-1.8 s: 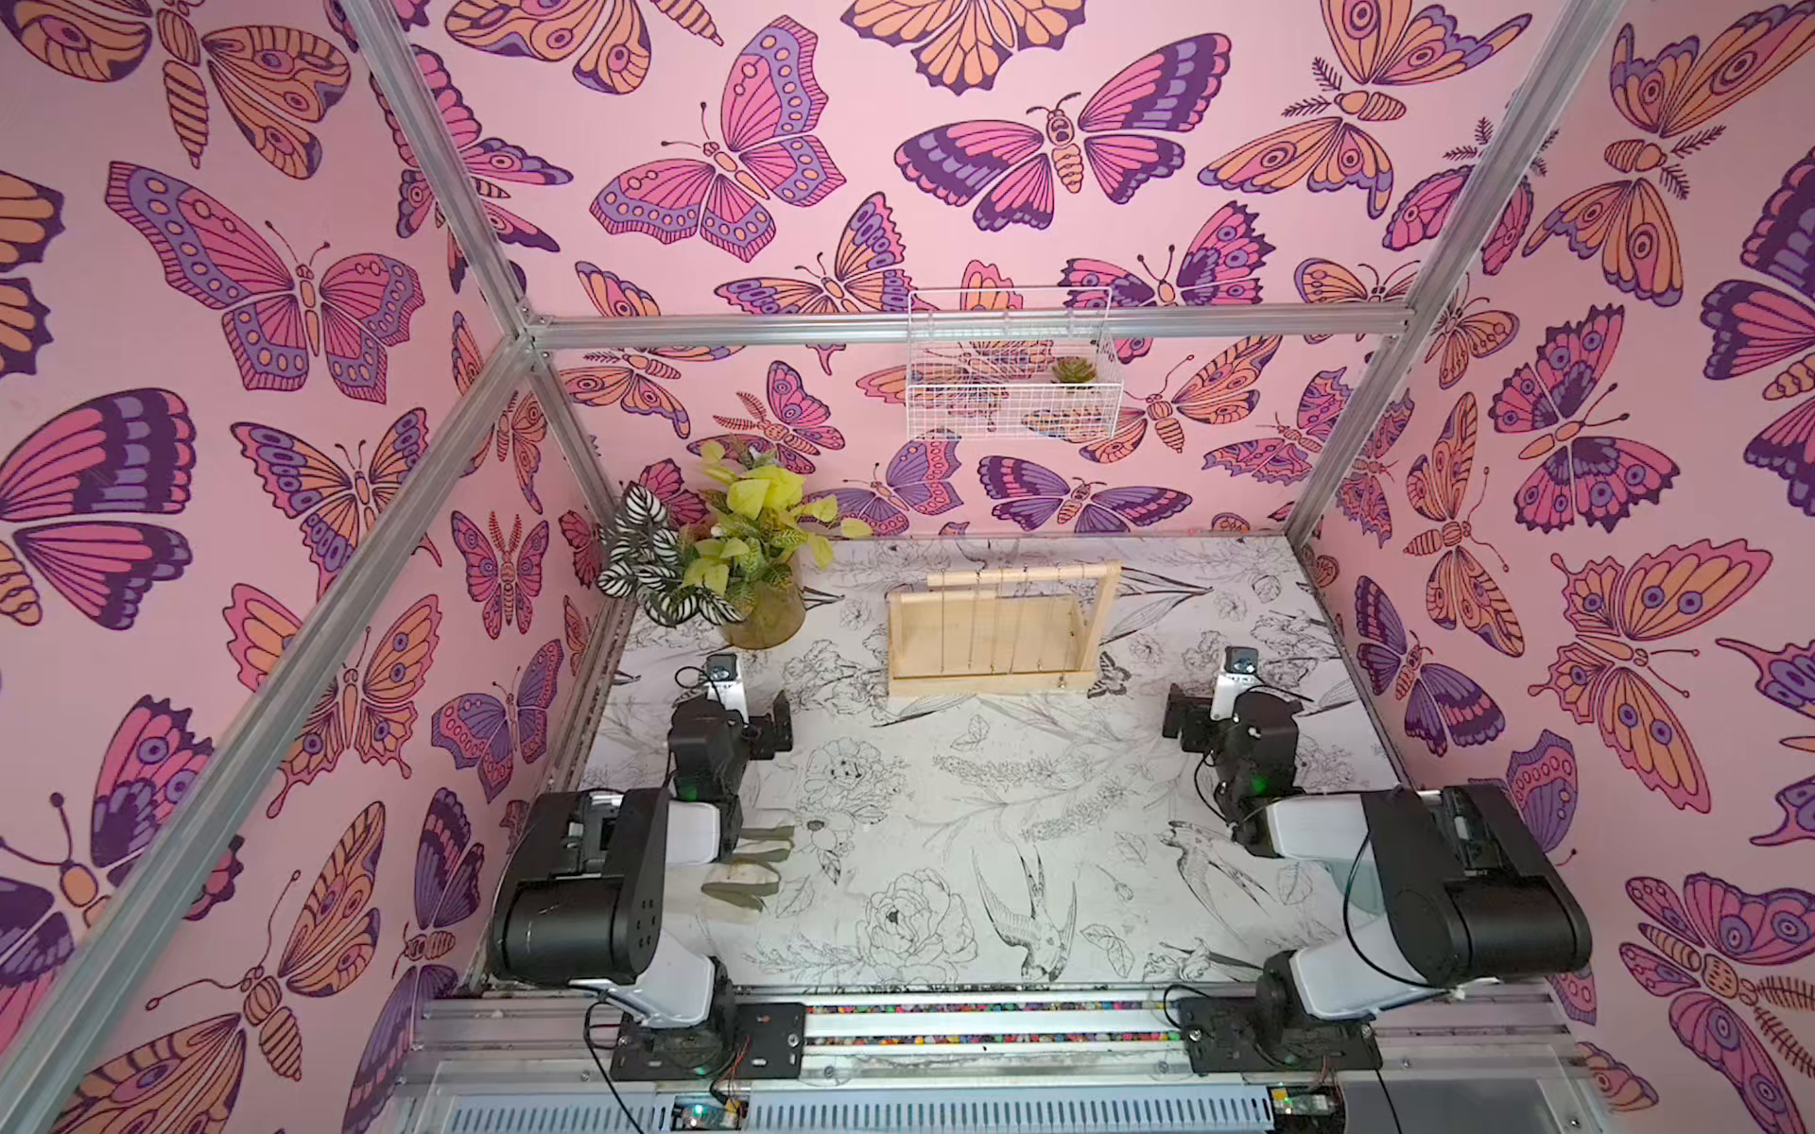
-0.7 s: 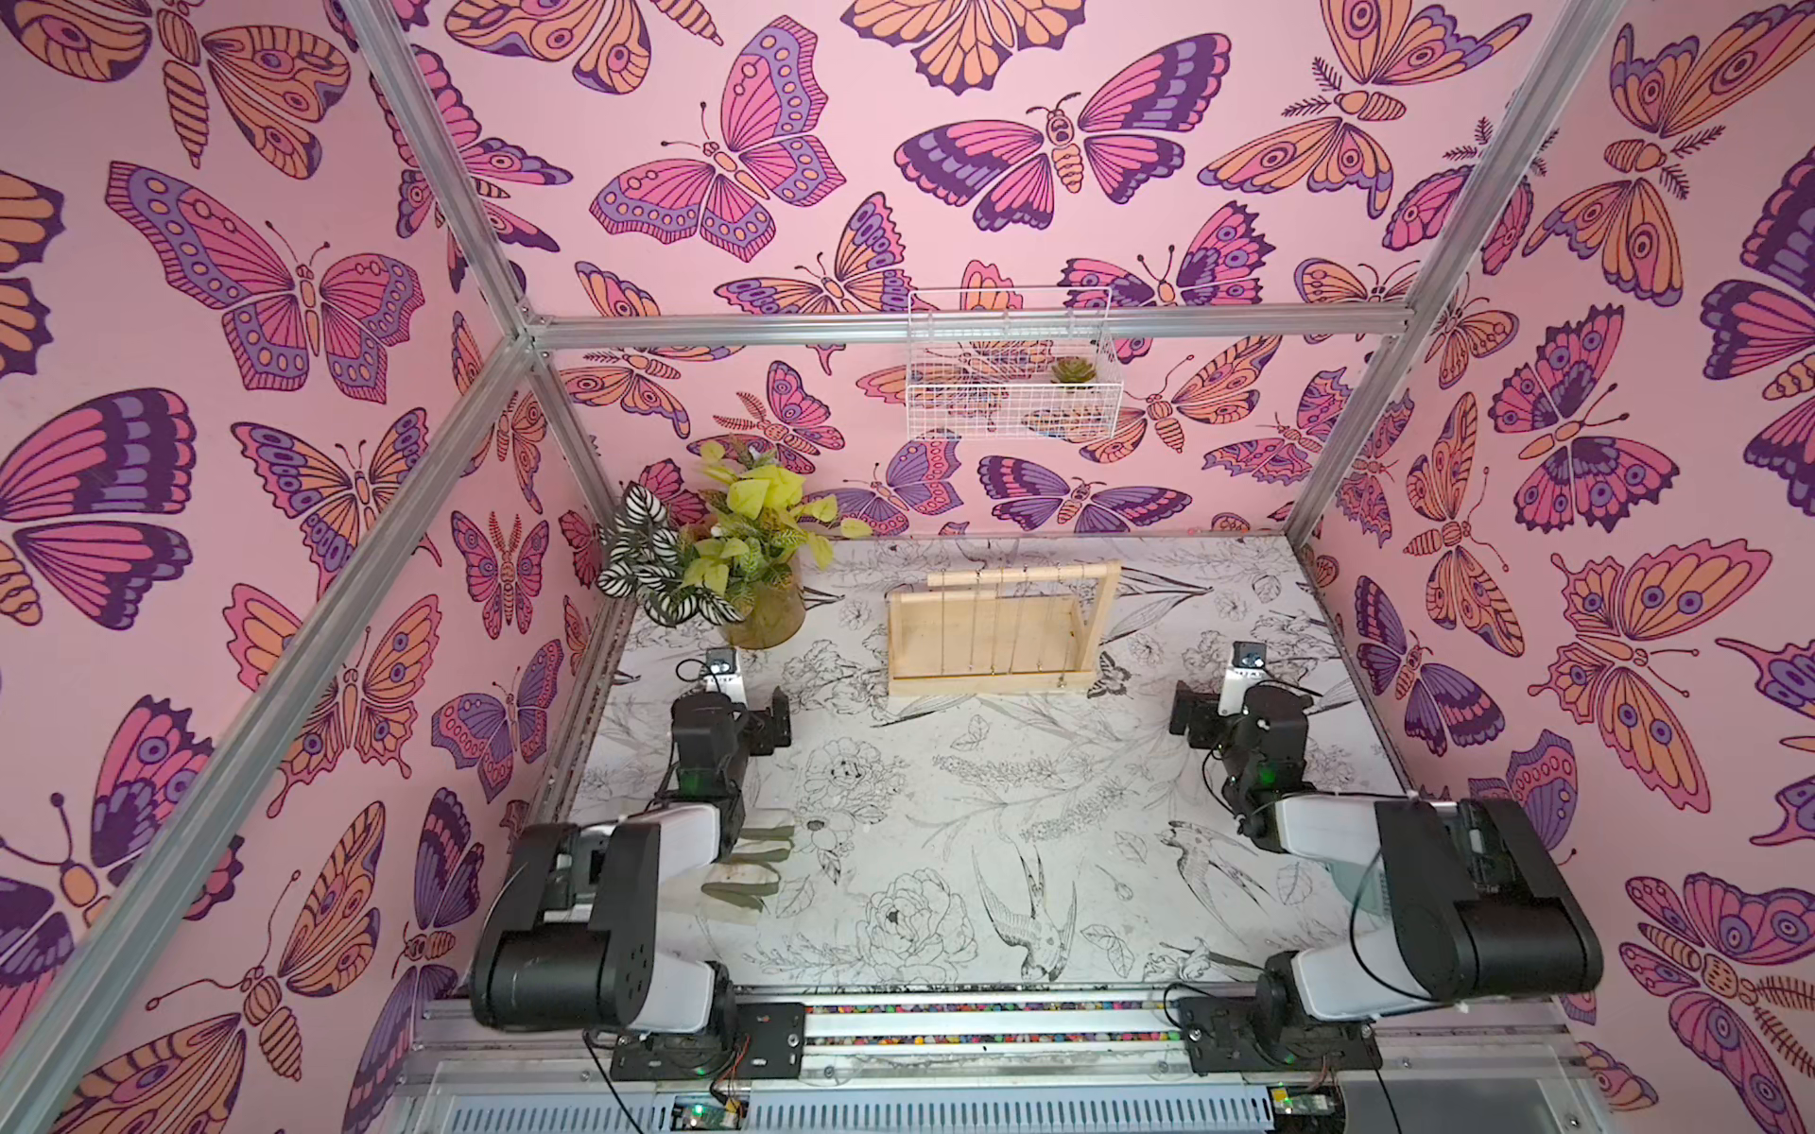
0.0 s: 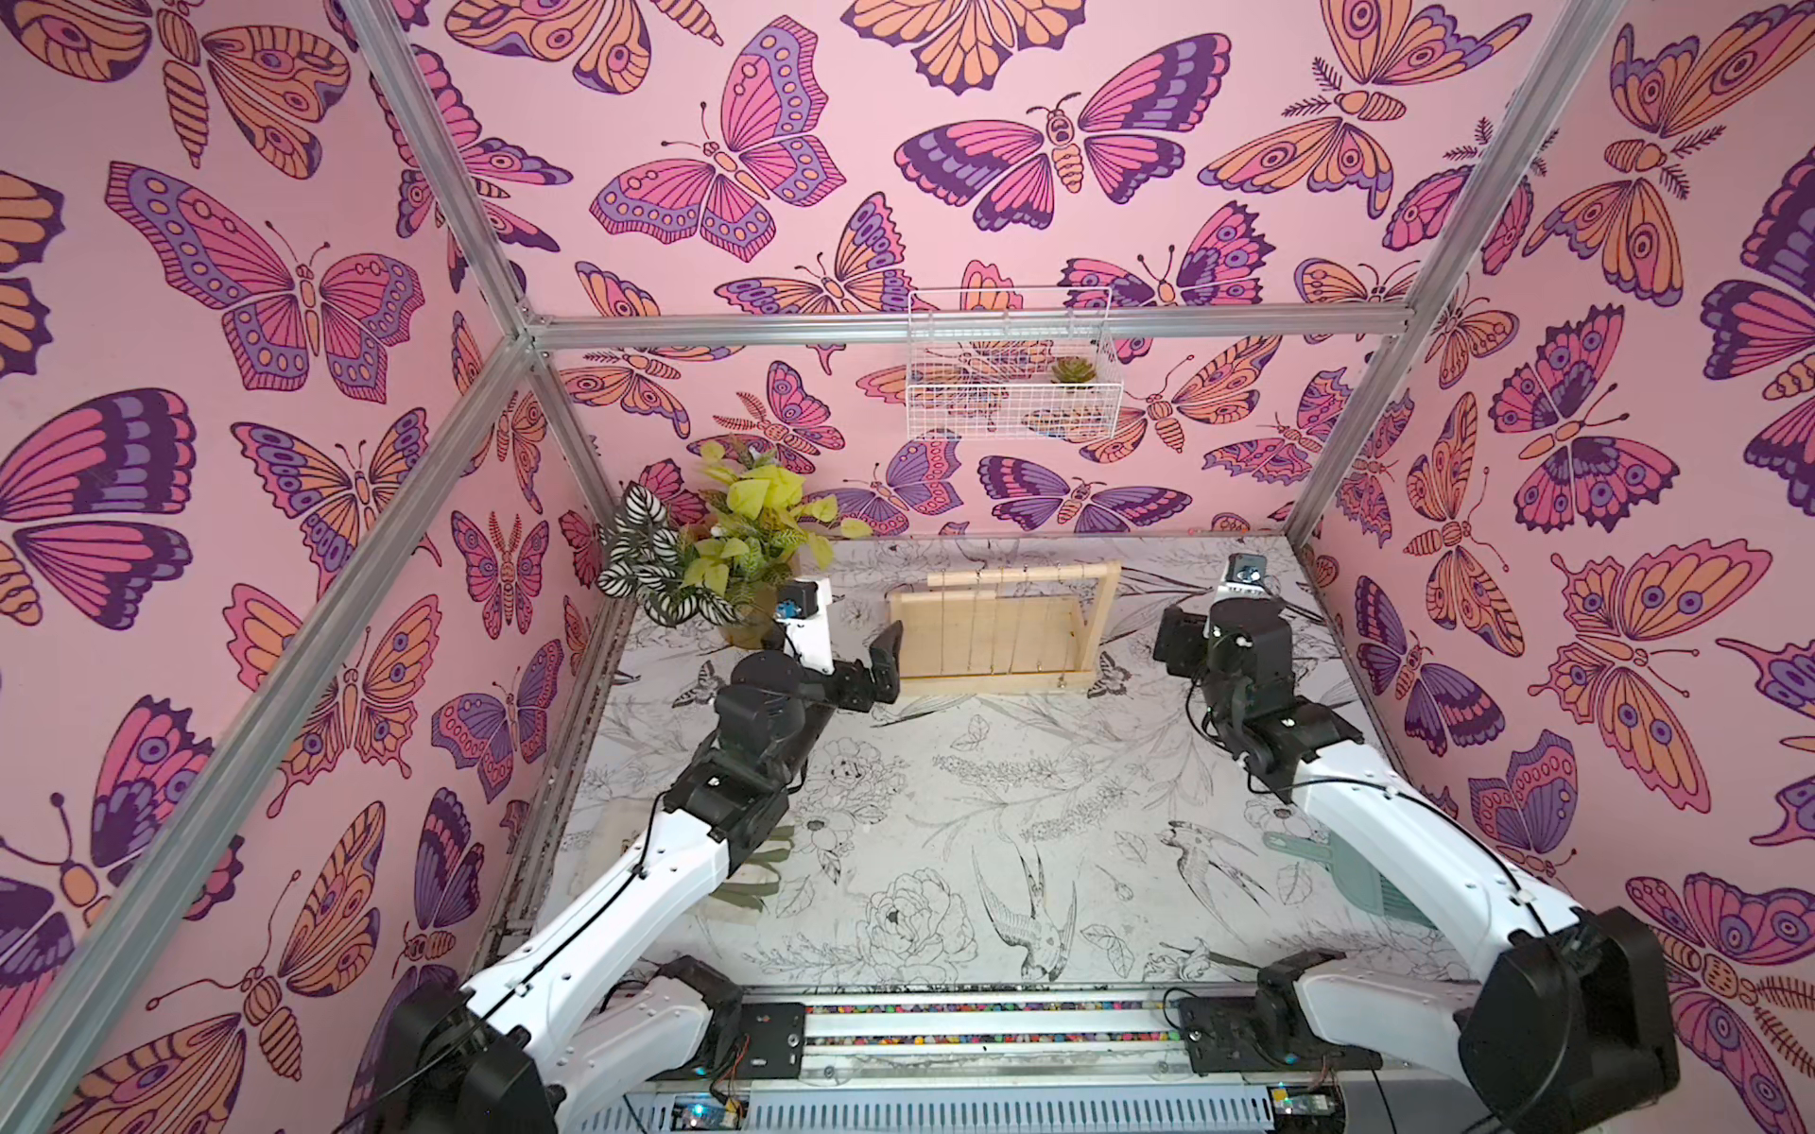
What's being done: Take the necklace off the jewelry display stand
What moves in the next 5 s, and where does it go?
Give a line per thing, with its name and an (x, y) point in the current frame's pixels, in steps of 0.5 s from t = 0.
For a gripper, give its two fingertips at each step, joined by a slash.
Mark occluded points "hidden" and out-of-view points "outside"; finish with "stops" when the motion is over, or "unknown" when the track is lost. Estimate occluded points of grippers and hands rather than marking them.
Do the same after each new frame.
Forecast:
robot's left gripper: (825, 616)/(899, 626) (892, 656)/(954, 677) (907, 643)/(969, 665) (904, 635)/(968, 657) (904, 636)/(968, 658) (901, 637)/(966, 660) (901, 616)/(968, 639) (904, 605)/(951, 618) (915, 605)/(961, 619) (929, 583)/(971, 596) (930, 583)/(956, 591)
robot's right gripper: (1169, 609)/(1235, 619) (1108, 614)/(1150, 618) (1096, 605)/(1139, 605) (1089, 630)/(1131, 625) (1073, 603)/(1111, 599) (1065, 596)/(1087, 593) (1086, 594)/(1100, 592) stops

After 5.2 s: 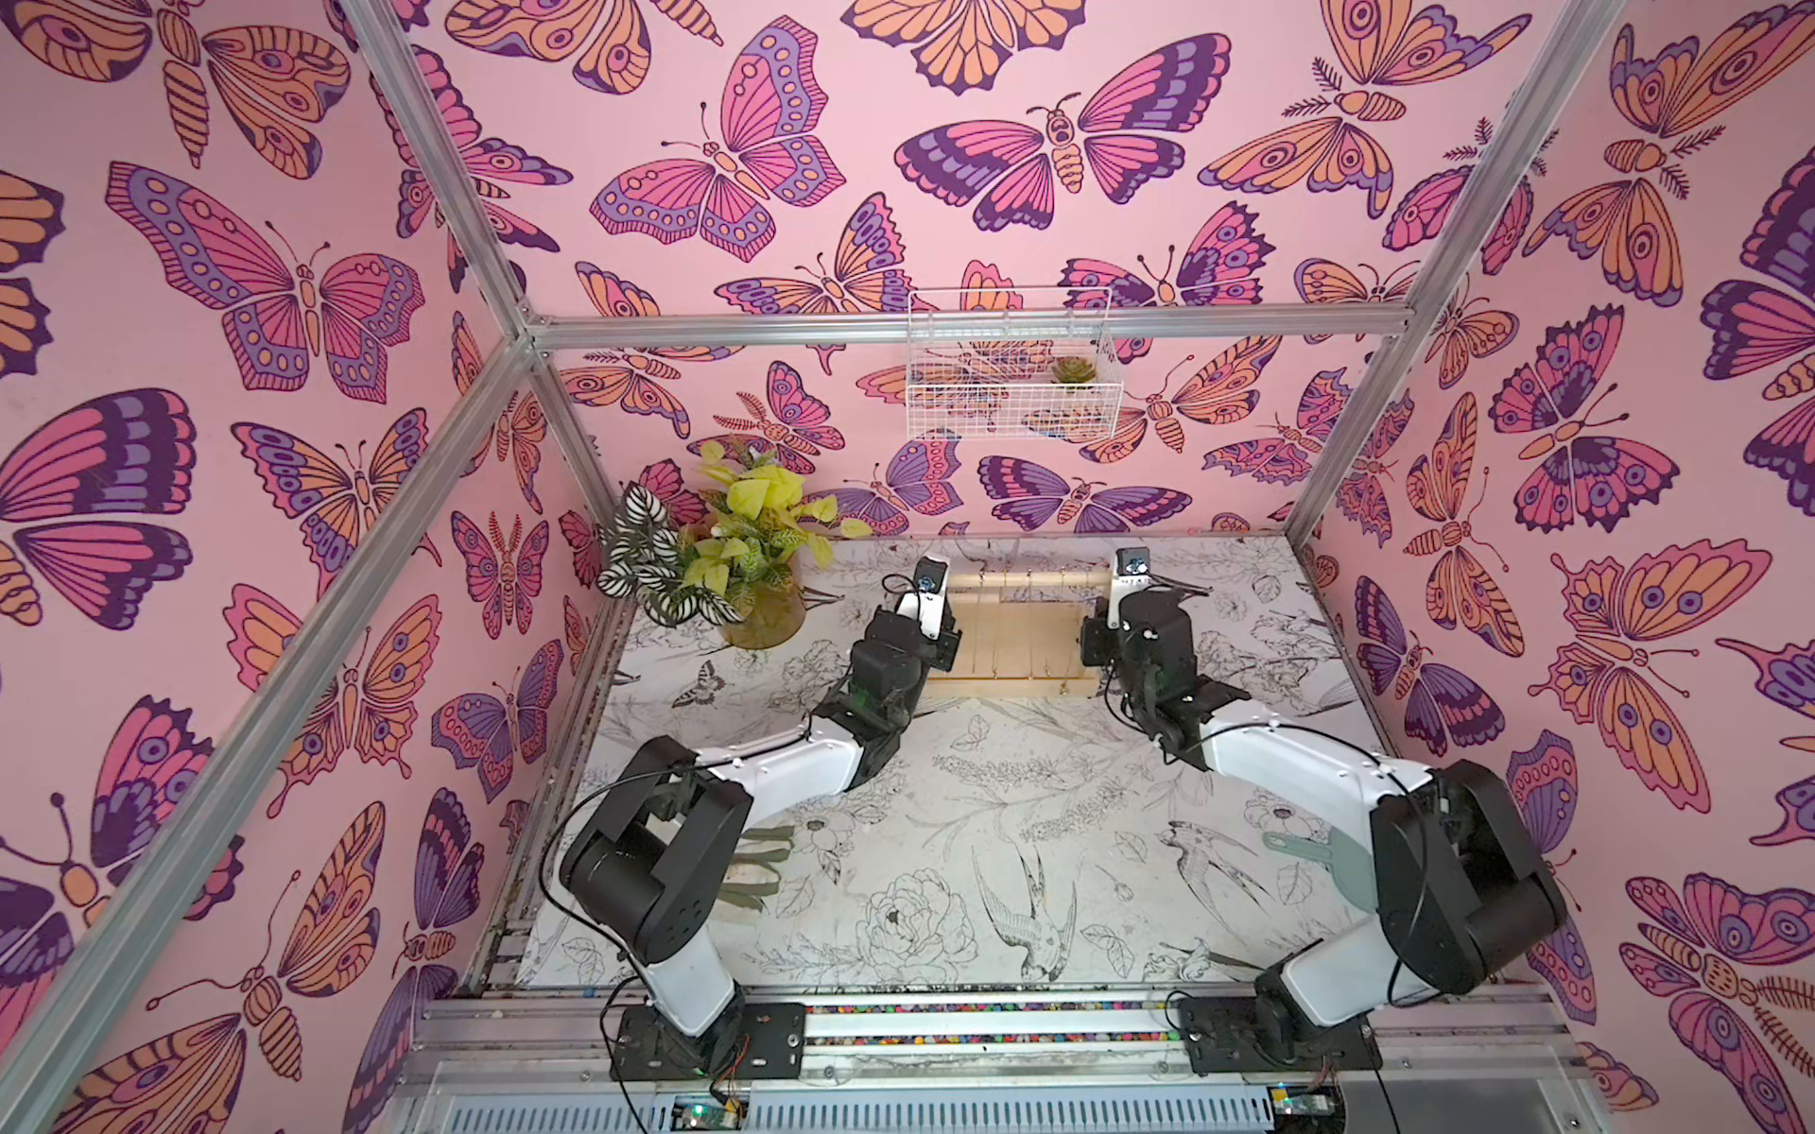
thin silver chain necklace: hidden hidden hidden (919, 746) (924, 792) (927, 833) (925, 846) (928, 826) stops
robot's left gripper: (930, 584)/(944, 588) (903, 576)/(905, 576) (906, 580)/(907, 580) (915, 664)/(916, 664) (925, 761)/(926, 761) (927, 813)/(928, 813) (921, 814)/(922, 814) (925, 768)/(926, 768) (934, 750)/(935, 750) (923, 756)/(944, 755) (936, 649)/(958, 652)
robot's right gripper: (1097, 600)/(1112, 599) (1098, 600)/(1113, 599) (1094, 600)/(1118, 599) (1085, 603)/(1136, 601) (1106, 621)/(1157, 620) (1118, 629)/(1170, 627) (1115, 635)/(1167, 634) (1111, 644)/(1161, 643) stops

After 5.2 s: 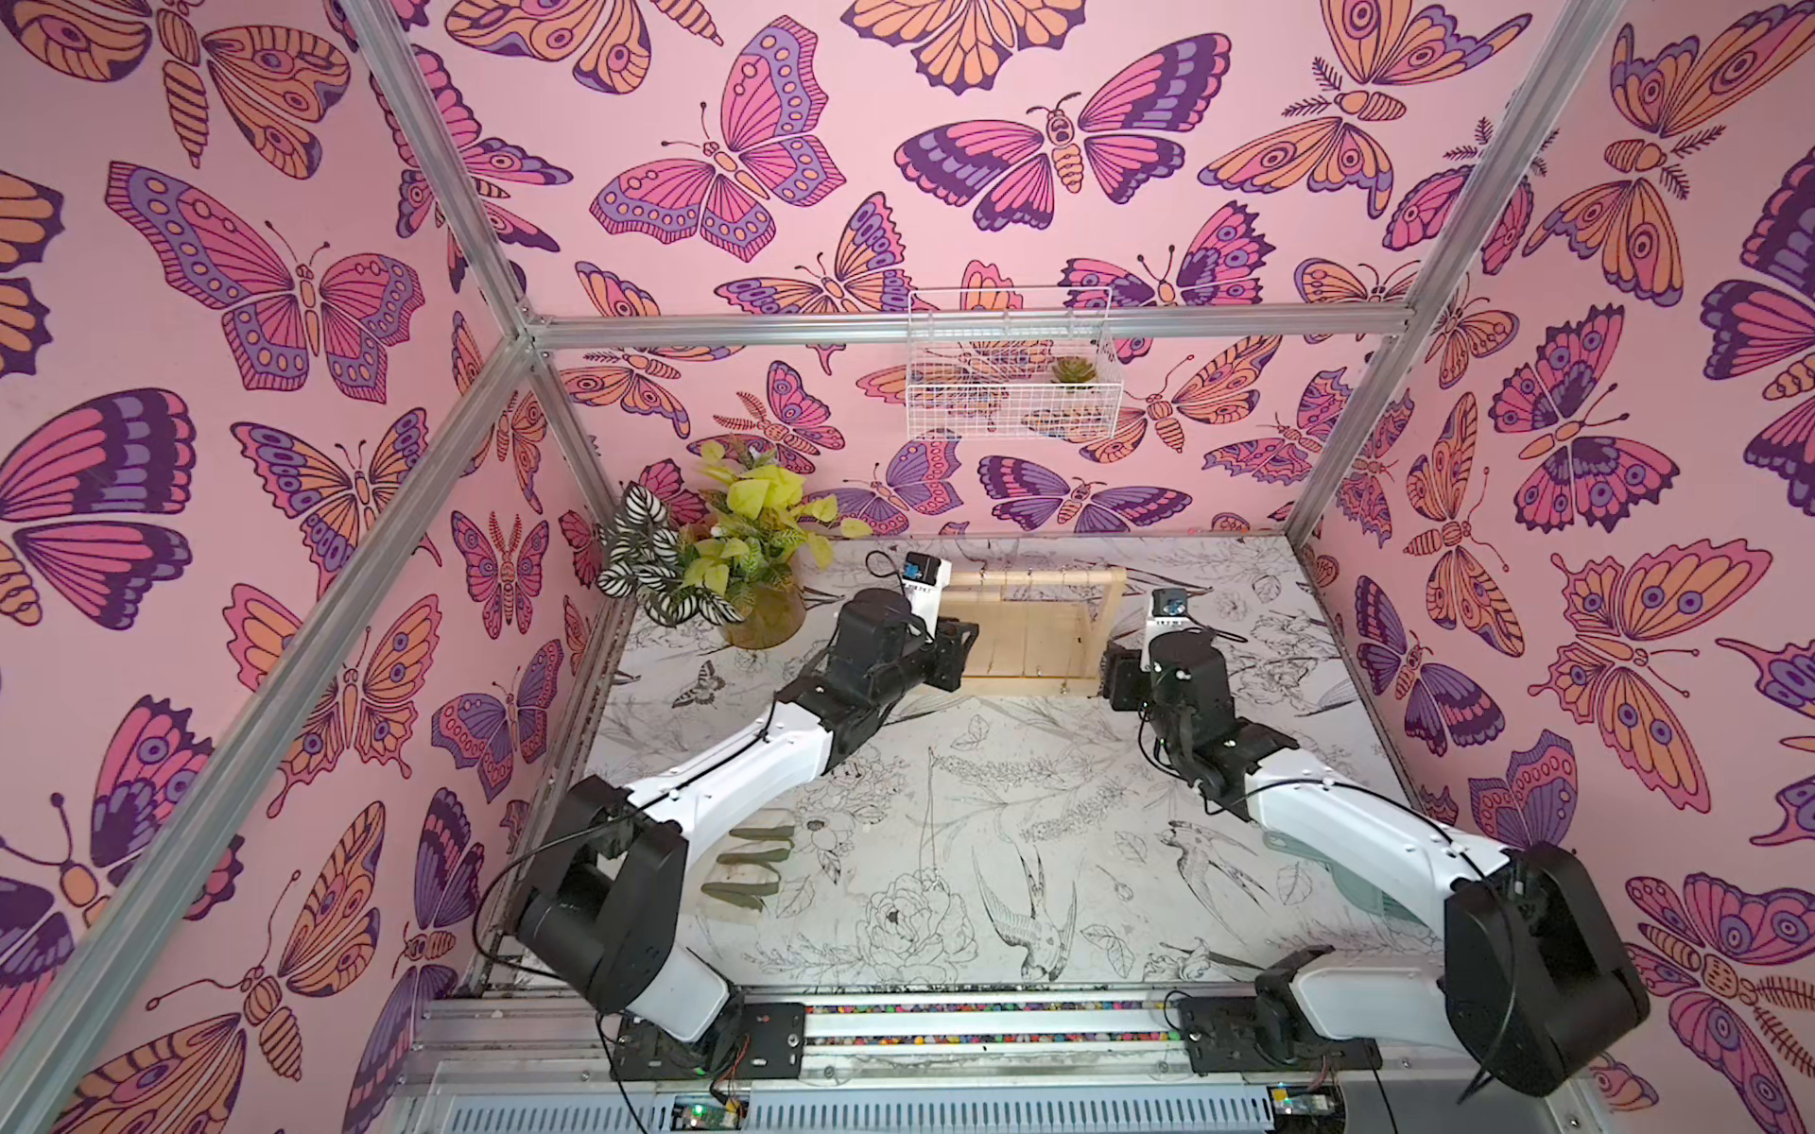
thin gold chain necklace: (981, 624) hidden hidden hidden hidden hidden hidden (897, 625) (896, 662) (900, 710) (893, 736)
robot's left gripper: (960, 624)/(979, 630) (977, 606)/(999, 614) (977, 599)/(995, 604) (977, 593)/(985, 595) (979, 590)/(980, 590) (958, 586)/(959, 586) (917, 572)/(918, 572) (856, 567)/(857, 567) (883, 621)/(885, 621) (899, 673)/(900, 674) (890, 696)/(891, 696)
robot's right gripper: (1109, 646)/(1157, 646) (1120, 627)/(1166, 629) (1123, 629)/(1169, 631) (1123, 630)/(1168, 632) (1123, 632)/(1167, 635) (1122, 634)/(1166, 637) (1120, 635)/(1163, 638) (1097, 635)/(1142, 635) (1082, 605)/(1126, 607) (1084, 603)/(1104, 603) (1089, 603)/(1102, 603)

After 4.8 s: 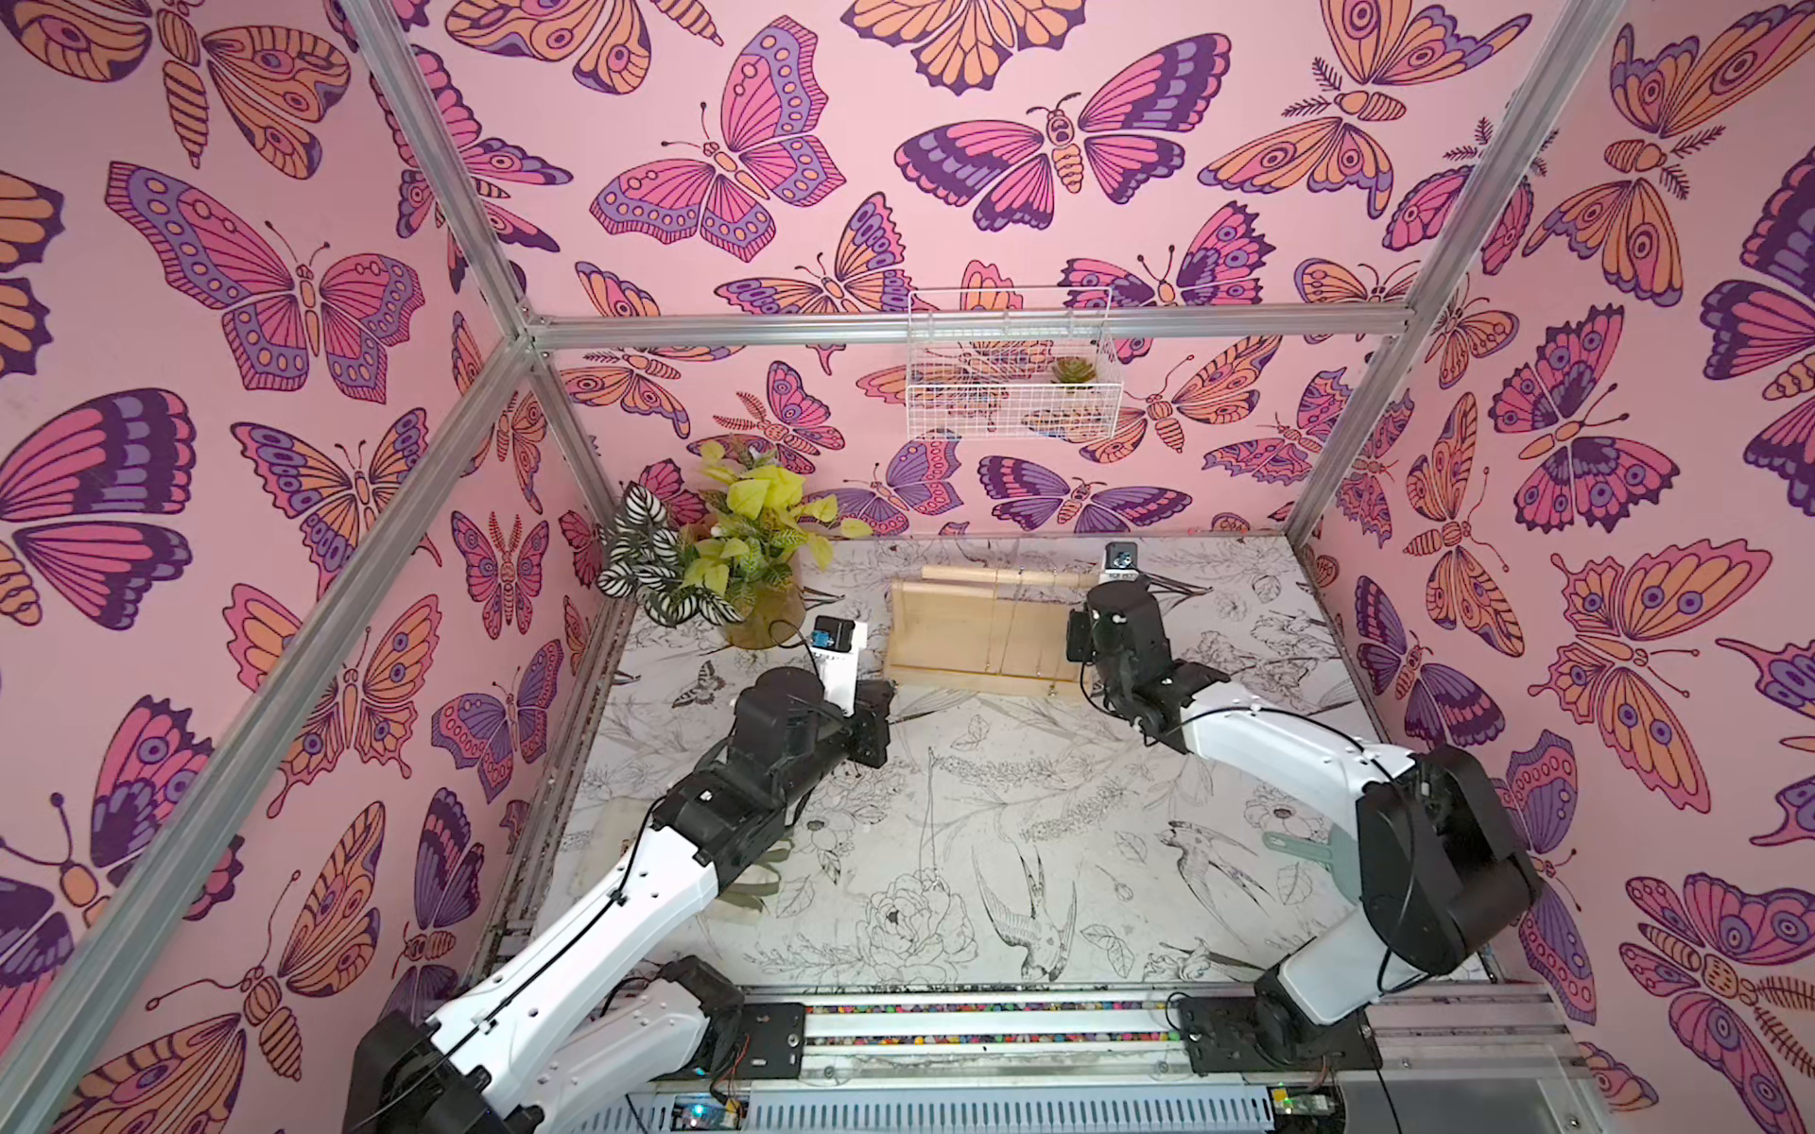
thin gold chain necklace: (893, 729) (901, 748) (922, 768) (960, 800) (986, 816) (1000, 834) (991, 835) (986, 827) stops
robot's left gripper: (891, 685)/(892, 685) (896, 705)/(898, 705) (922, 727)/(923, 727) (964, 764)/(965, 764) (987, 773)/(988, 773) (1006, 797)/(1006, 797) (989, 801)/(990, 801) (989, 766)/(990, 766) (988, 754)/(989, 754) (983, 745)/(984, 746) (982, 732)/(983, 732)

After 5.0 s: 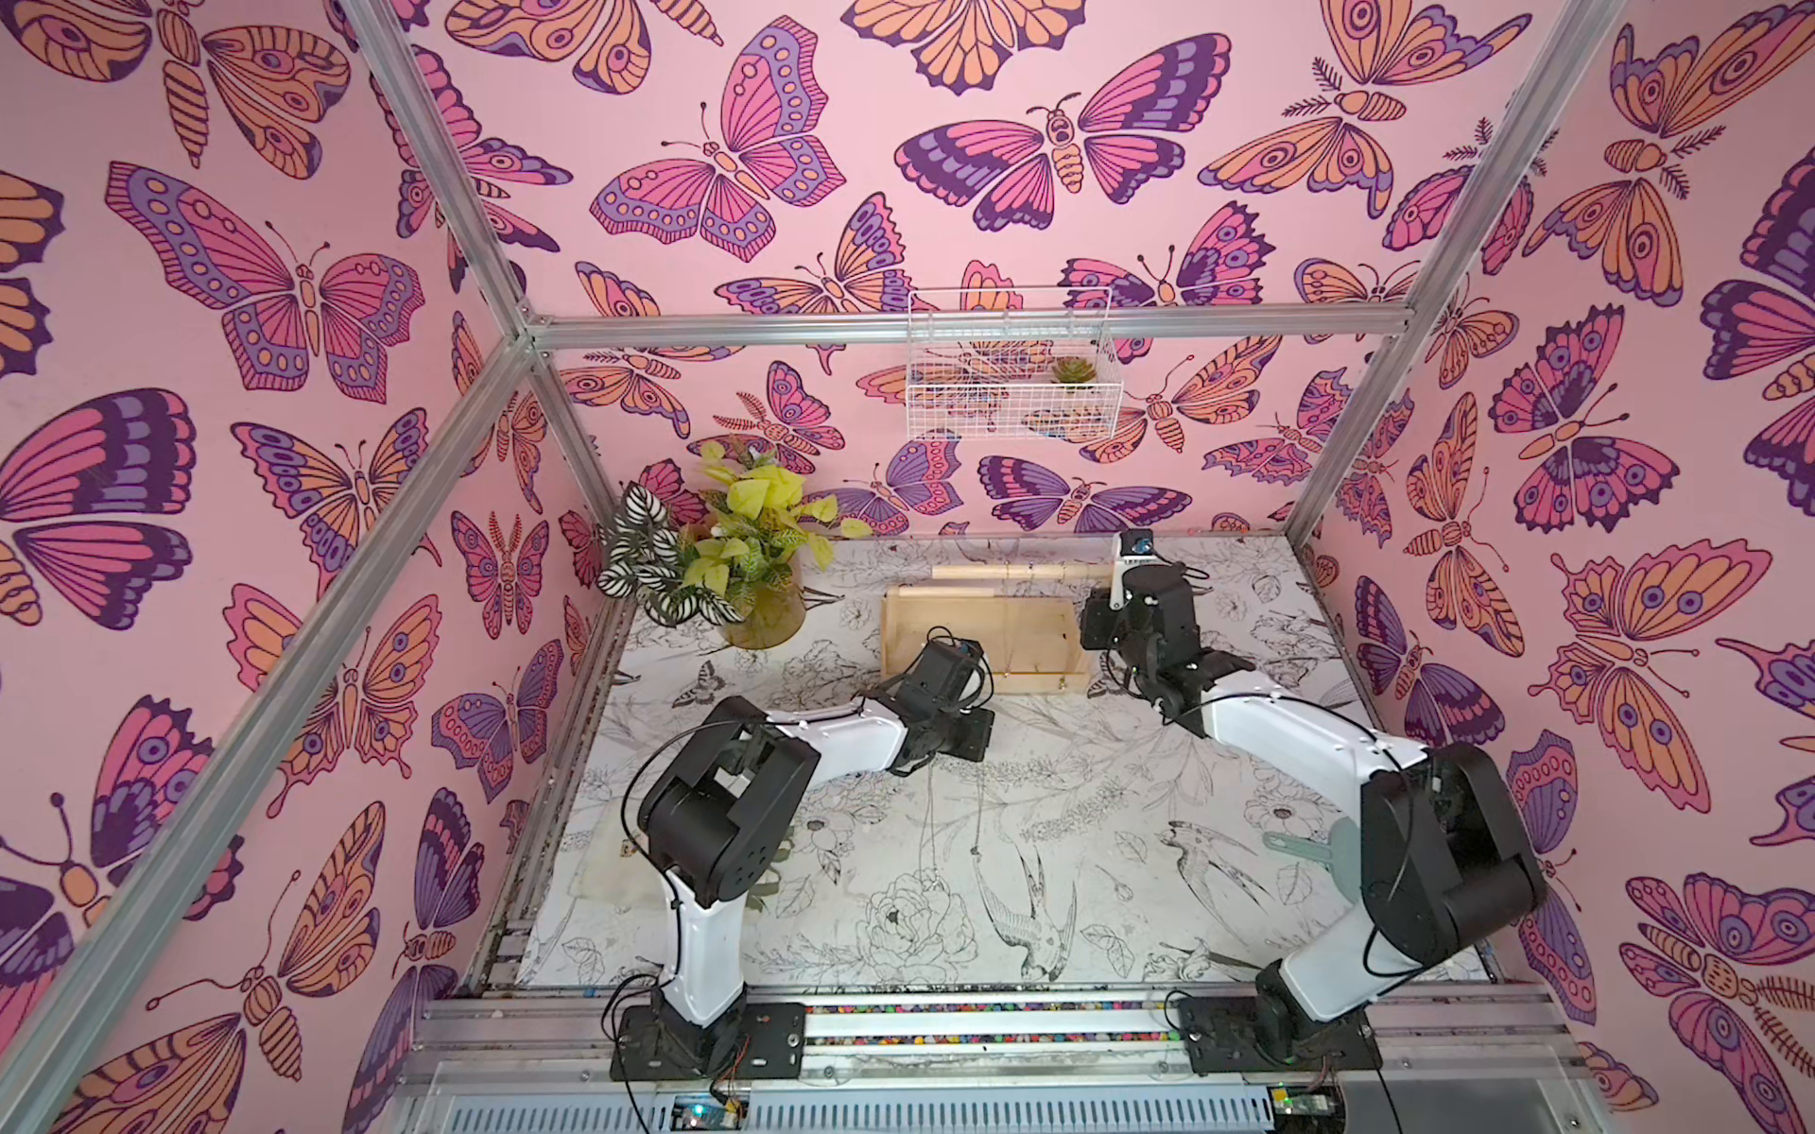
robot's left gripper: (982, 732)/(983, 732) (968, 731)/(989, 736) (980, 743)/(981, 744) (965, 846)/(966, 846) (976, 853)/(977, 853) (980, 839)/(981, 839) (984, 836)/(985, 836) (978, 848)/(979, 849) (985, 859)/(986, 859) (990, 872)/(991, 872) (986, 807)/(1012, 820)

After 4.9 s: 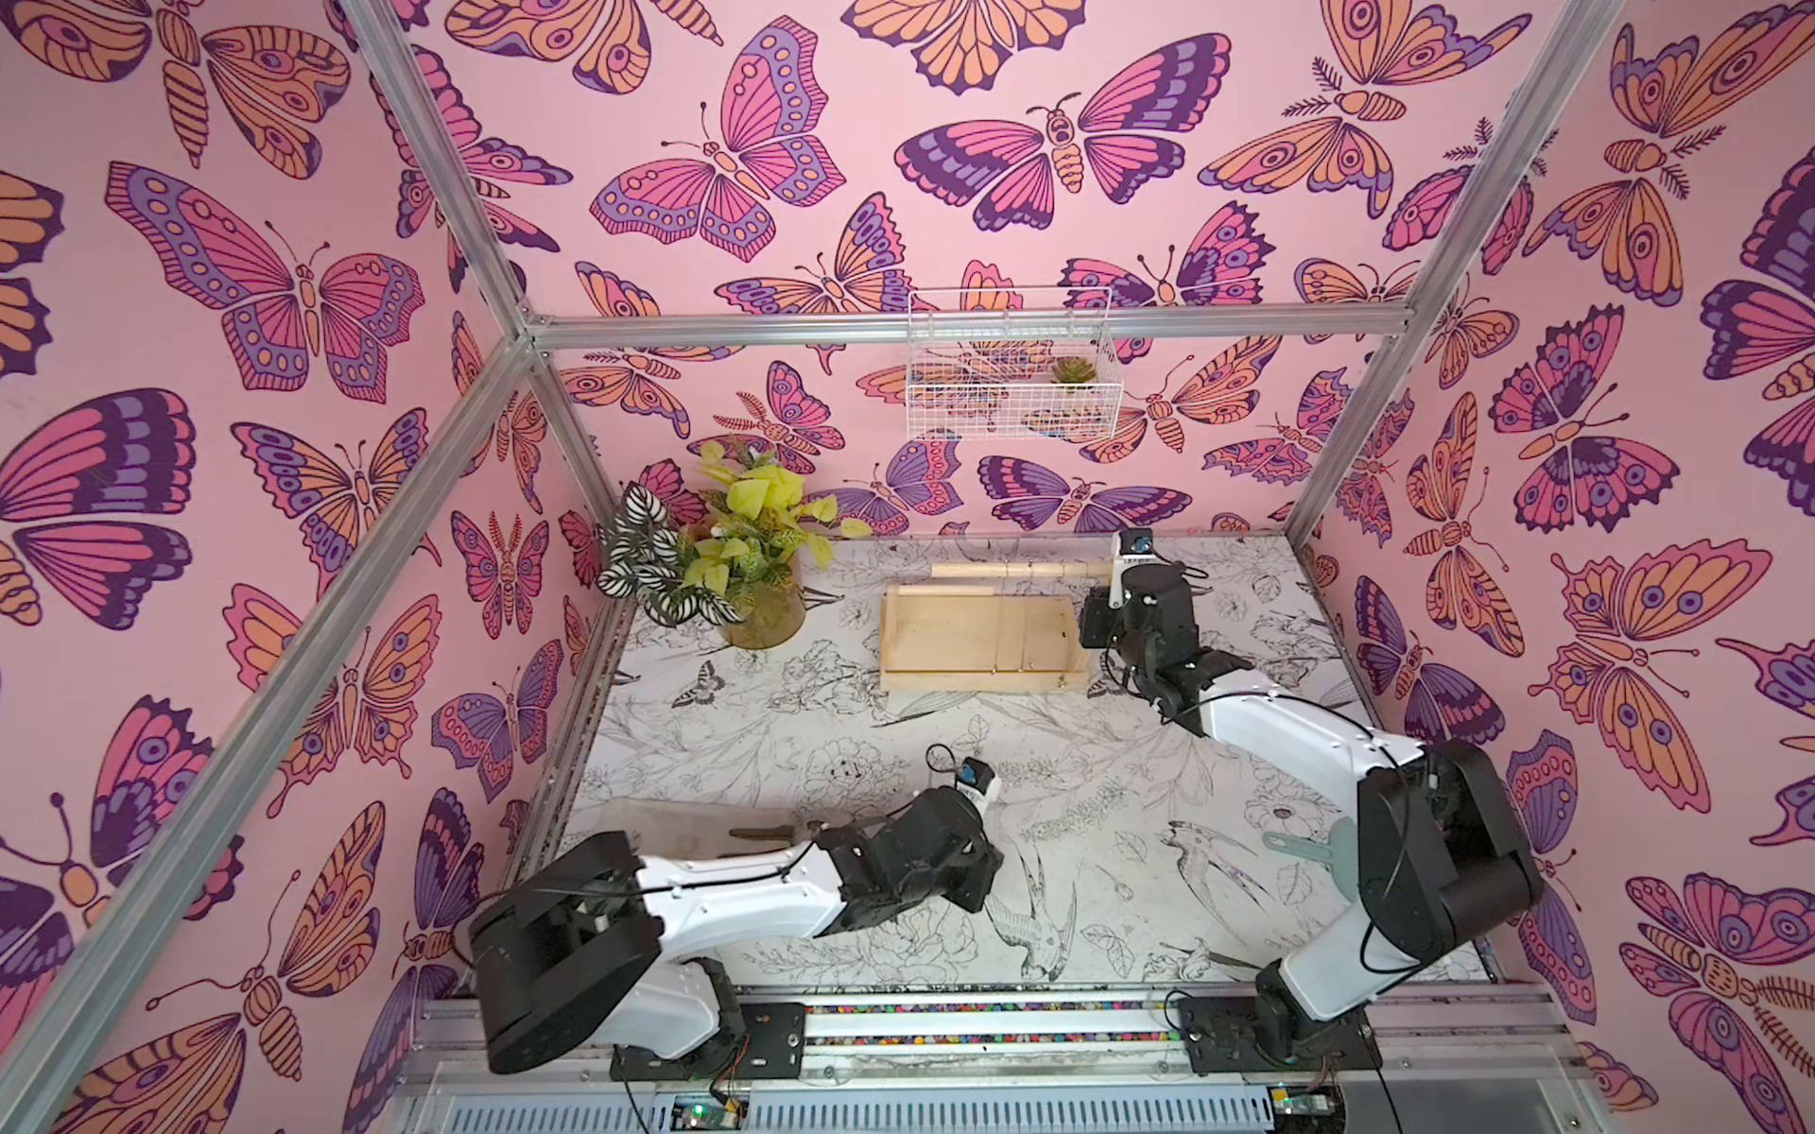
robot's left gripper: (985, 848)/(1001, 857) (985, 672)/(1008, 682) (1025, 602)/(1039, 608) (1006, 579)/(1017, 583) (1007, 574)/(1015, 577) (1002, 582)/(1003, 583) (932, 565)/(933, 565) (935, 581)/(984, 599) (979, 589)/(1015, 607) (999, 572)/(1028, 585) (1004, 564)/(1024, 572)

